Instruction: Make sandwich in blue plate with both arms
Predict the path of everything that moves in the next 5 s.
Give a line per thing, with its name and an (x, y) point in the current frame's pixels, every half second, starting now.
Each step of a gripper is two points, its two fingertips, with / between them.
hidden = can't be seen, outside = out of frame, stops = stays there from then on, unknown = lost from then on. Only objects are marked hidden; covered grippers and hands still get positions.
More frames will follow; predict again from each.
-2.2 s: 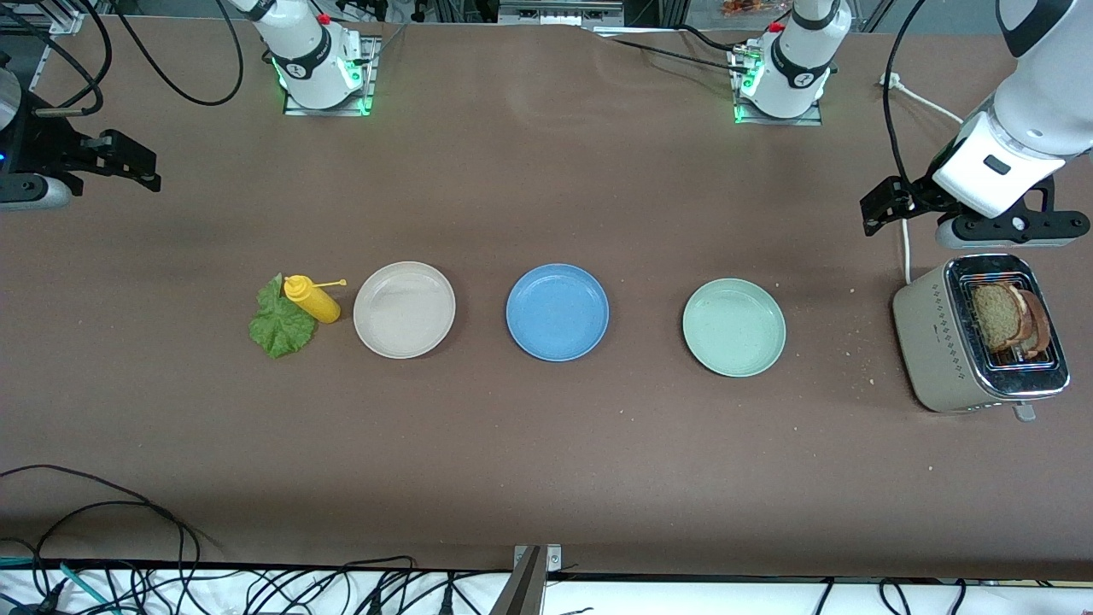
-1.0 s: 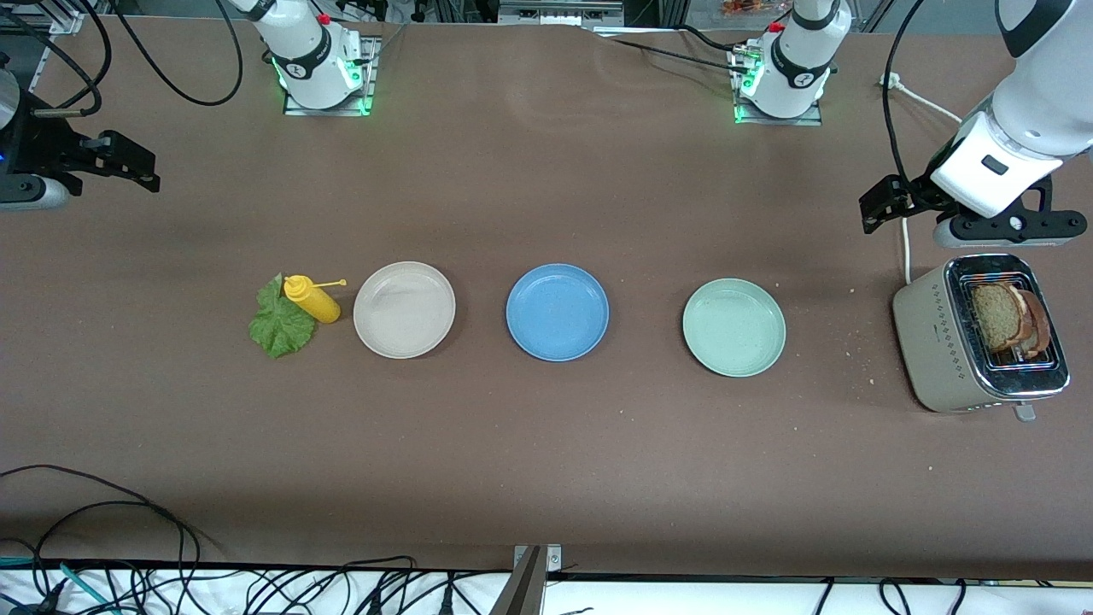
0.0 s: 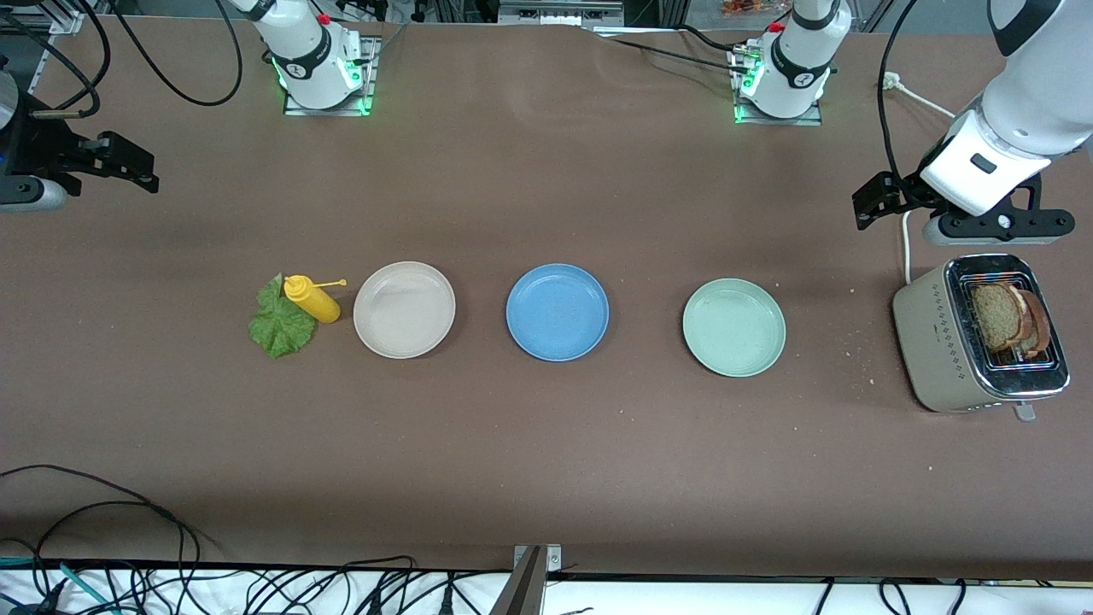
robot's left gripper: (861, 222)/(929, 222) (861, 222)/(929, 222) (861, 222)/(929, 222) (865, 223)/(933, 222) (868, 223)/(936, 222) (868, 224)/(936, 223) (868, 224)/(936, 223) (868, 224)/(936, 223) (888, 236)/(957, 232) (949, 251)/(1020, 240) (984, 281)/(1051, 267)

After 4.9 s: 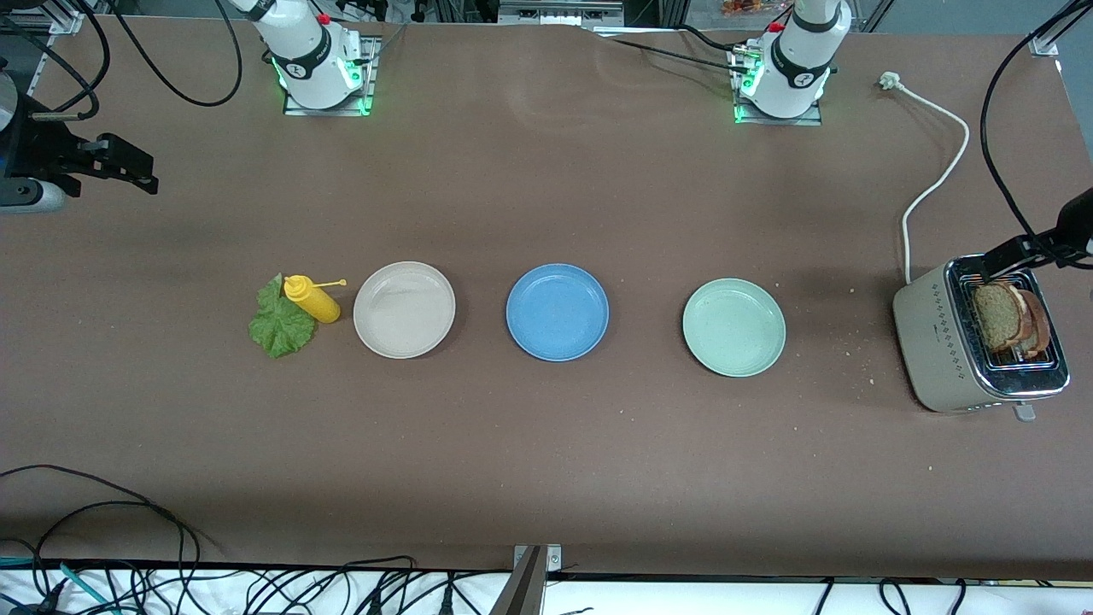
brown bread slice: (997, 318) (997, 318) (997, 318) (997, 318) (996, 317) (992, 314) (987, 313) (989, 311) (1006, 299) (1023, 287) (1020, 283)
robot's left gripper: (984, 275)/(1052, 261) (979, 304)/(1039, 289) (971, 319)/(1027, 303) (980, 329)/(1035, 317) (981, 330)/(1036, 321) (968, 332)/(1020, 324) (974, 331)/(998, 327) (989, 330)/(996, 329) (1015, 311)/(1020, 310) (1044, 287)/(1049, 287) (1044, 283)/(1051, 283)

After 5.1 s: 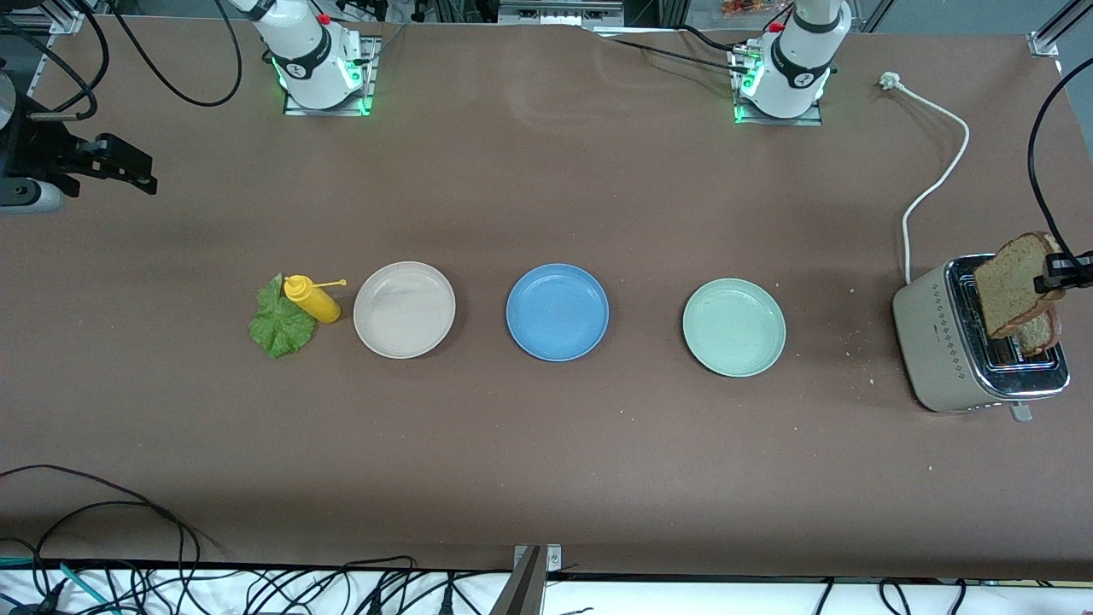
brown bread slice: (1016, 284) (947, 279) (827, 295) (707, 307) (600, 311) (571, 313) (552, 315) (545, 311) (543, 305) (543, 301) (554, 309)
robot's left gripper: (1038, 285)/(1045, 285) (974, 278)/(980, 279) (844, 297)/(849, 297) (713, 310)/(717, 310) (614, 313)/(618, 312) (560, 321)/(564, 320) (558, 321)/(561, 321) (557, 321)/(560, 320) (553, 307)/(557, 307) (553, 307)/(557, 306) (561, 327)/(588, 322)
robot's right gripper: (80, 190)/(151, 188) (83, 196)/(154, 194) (86, 199)/(157, 197) (83, 201)/(154, 199) (89, 207)/(159, 205) (93, 211)/(162, 208) (101, 216)/(168, 214) stops

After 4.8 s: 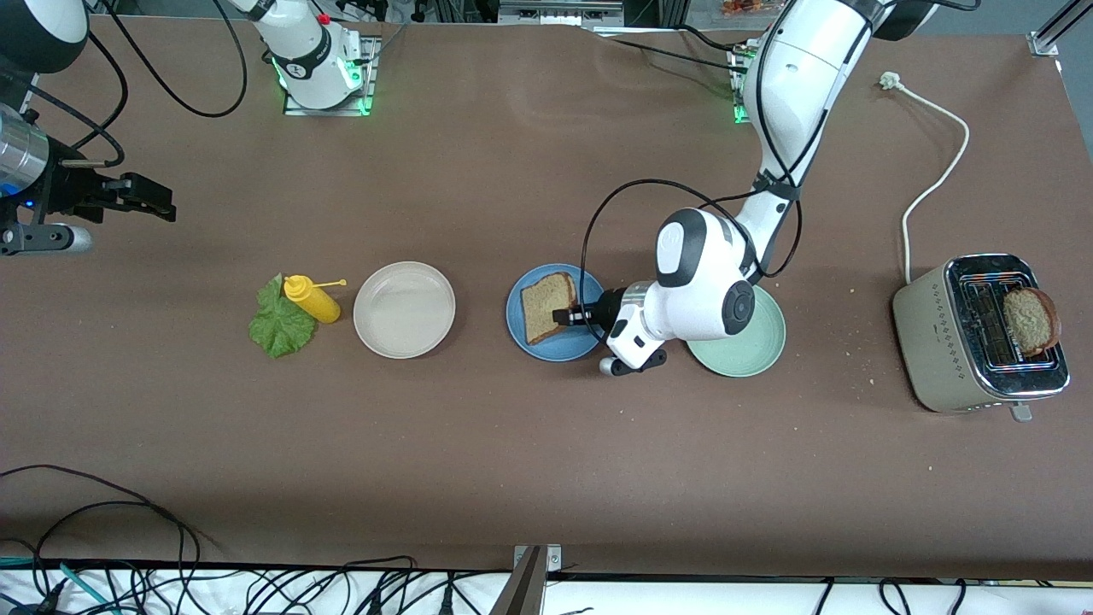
green lettuce leaf: (282, 318) (282, 318) (282, 318) (282, 318) (282, 318) (275, 318) (268, 318) (242, 318) (207, 292) (258, 285) (377, 294)
robot's left gripper: (554, 315)/(571, 312) (588, 353)/(623, 343) (671, 382)/(702, 369) (769, 325)/(816, 323) (869, 247)/(930, 243) (911, 217)/(973, 208) (895, 213)/(960, 206) (892, 215)/(958, 207) (915, 214)/(985, 205) (908, 226)/(977, 211) (912, 225)/(981, 210)
robot's right gripper: (103, 216)/(170, 215) (103, 216)/(170, 215) (125, 250)/(188, 248) (189, 313)/(241, 312) (236, 317)/(280, 317) (246, 319)/(284, 319) (261, 324)/(266, 323) (233, 328)/(238, 327) (187, 305)/(191, 305) (236, 282)/(240, 282) (360, 285)/(364, 286)

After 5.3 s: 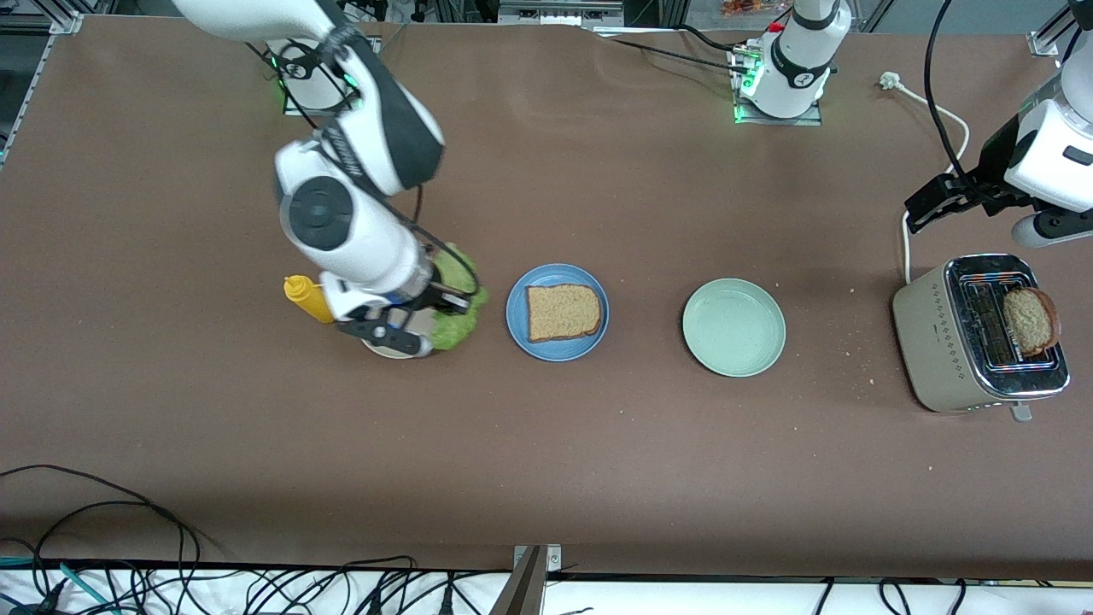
green lettuce leaf: (447, 299) (541, 307) (557, 316) (542, 329) stops
robot's left gripper: (912, 225)/(982, 209) (904, 224)/(974, 209) (903, 224)/(972, 209) (903, 224)/(972, 209) (903, 224)/(972, 209) (902, 224)/(972, 209) (903, 224)/(973, 209) (913, 230)/(982, 213) (946, 233)/(1015, 213) (954, 236)/(1022, 215) (921, 238)/(990, 221)
robot's right gripper: (445, 309)/(448, 310) (536, 317)/(539, 318) (541, 315)/(553, 319) (515, 317)/(556, 331) (467, 312)/(513, 329) (334, 292)/(392, 297) (194, 275)/(254, 261) (175, 288)/(211, 256) (226, 319)/(244, 277) (280, 323)/(285, 277) (308, 320)/(308, 273)

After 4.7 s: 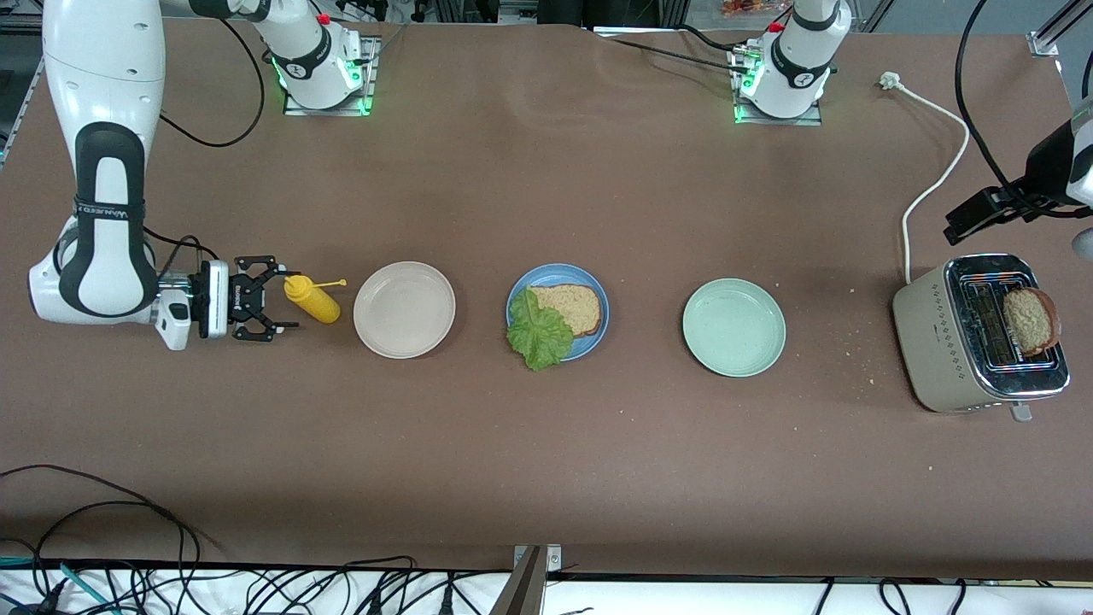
yellow mustard bottle: (311, 299) (312, 298) (321, 299) (340, 303) (359, 308) (397, 303) (437, 295) (450, 290) (435, 295) hidden (372, 318)
robot's left gripper: (950, 237)/(1018, 216) (886, 240)/(954, 226) (871, 235)/(939, 225) (892, 236)/(961, 236) (895, 237)/(963, 237) (895, 237)/(963, 238) (895, 238)/(963, 238) (895, 239)/(962, 239) (937, 243)/(1006, 239) (1010, 262)/(1076, 251) (1038, 299)/outside
robot's right gripper: (296, 322)/(298, 275) (312, 316)/(311, 276) (313, 308)/(313, 294) (311, 316)/(311, 309) (358, 312)/(360, 304) (397, 315)/(400, 308) (449, 298)/(450, 292) (459, 296)/(459, 290) (448, 295)/(448, 293) (423, 309)/(424, 306) (379, 314)/(379, 311)

